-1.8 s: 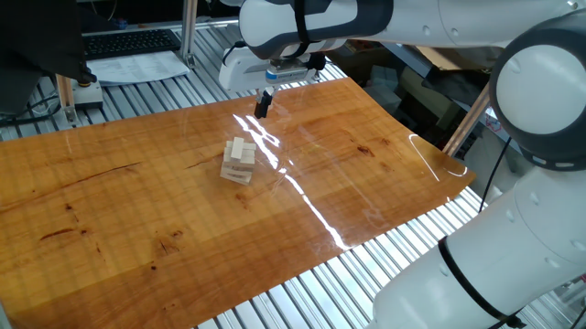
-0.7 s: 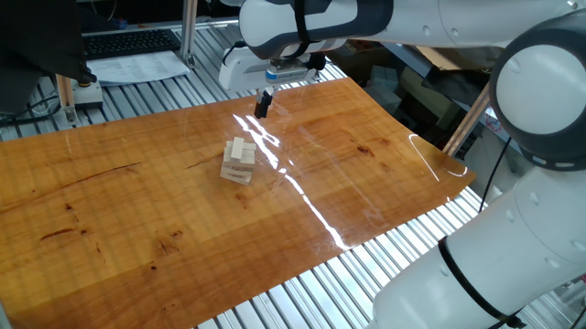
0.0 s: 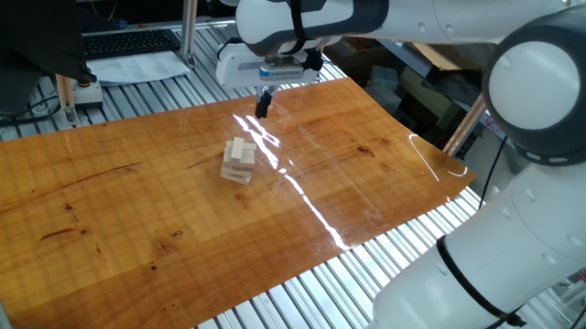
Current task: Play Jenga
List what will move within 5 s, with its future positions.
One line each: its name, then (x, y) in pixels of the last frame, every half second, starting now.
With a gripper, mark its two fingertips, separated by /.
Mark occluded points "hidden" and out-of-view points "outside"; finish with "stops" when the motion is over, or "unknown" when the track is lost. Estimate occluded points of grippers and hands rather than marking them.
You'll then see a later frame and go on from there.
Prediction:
robot gripper: (257, 118)/(263, 117) (255, 116)/(260, 115) (254, 115)/(259, 114) (254, 115)/(259, 114) (254, 114)/(259, 113) (254, 114)/(259, 113) (253, 114)/(258, 113) (250, 113)/(256, 112) (243, 107)/(248, 107) (237, 104)/(242, 104) (233, 107)/(239, 107)

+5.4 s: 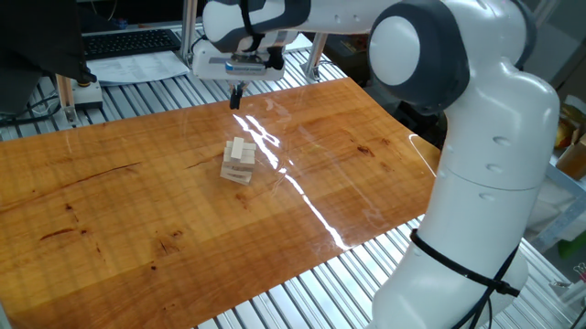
robot gripper: (232, 109)/(237, 109) (230, 110)/(235, 110) (227, 112)/(232, 112) (224, 118)/(228, 118) (222, 126)/(227, 126) (225, 134)/(230, 134) (225, 138)/(234, 138) (221, 140)/(237, 139) (217, 142)/(240, 139) (213, 143)/(243, 141) (210, 143)/(245, 143)

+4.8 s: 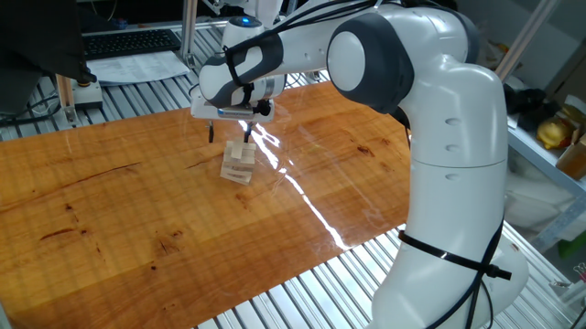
robot gripper: (211, 143)/(245, 143) (209, 144)/(245, 143) (209, 145)/(244, 143) (209, 145)/(244, 143) (216, 145)/(237, 143) (221, 146)/(231, 143) (221, 146)/(231, 143) (221, 146)/(231, 144) (218, 146)/(233, 144) (209, 146)/(241, 143) (208, 146)/(243, 143)

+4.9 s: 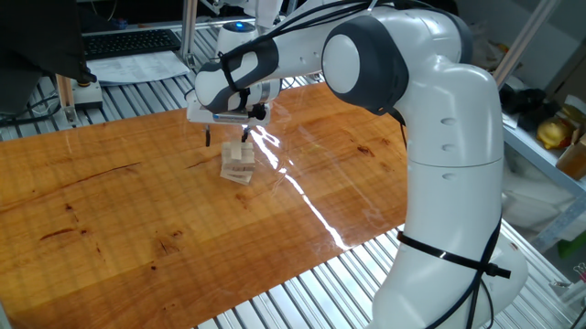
robot gripper: (208, 146)/(243, 143) (207, 147)/(243, 144) (206, 149)/(242, 144) (207, 149)/(241, 144) (211, 149)/(237, 144) (217, 149)/(228, 145) (217, 149)/(228, 145) (215, 147)/(227, 144) stops

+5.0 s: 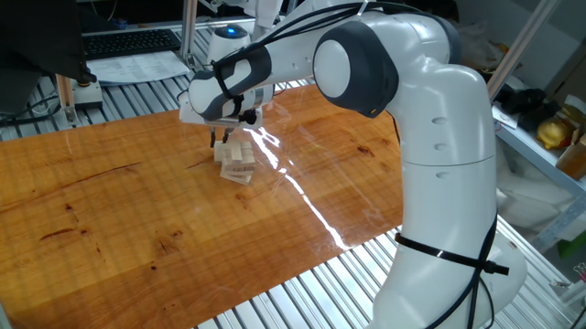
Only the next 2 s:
wooden Jenga block: (218, 152) (216, 152) (212, 151) (207, 145) (205, 142)
robot gripper: (211, 147)/(223, 144) (208, 147)/(220, 145) (206, 146)/(218, 147) (201, 140)/(213, 142) (199, 137)/(211, 139)

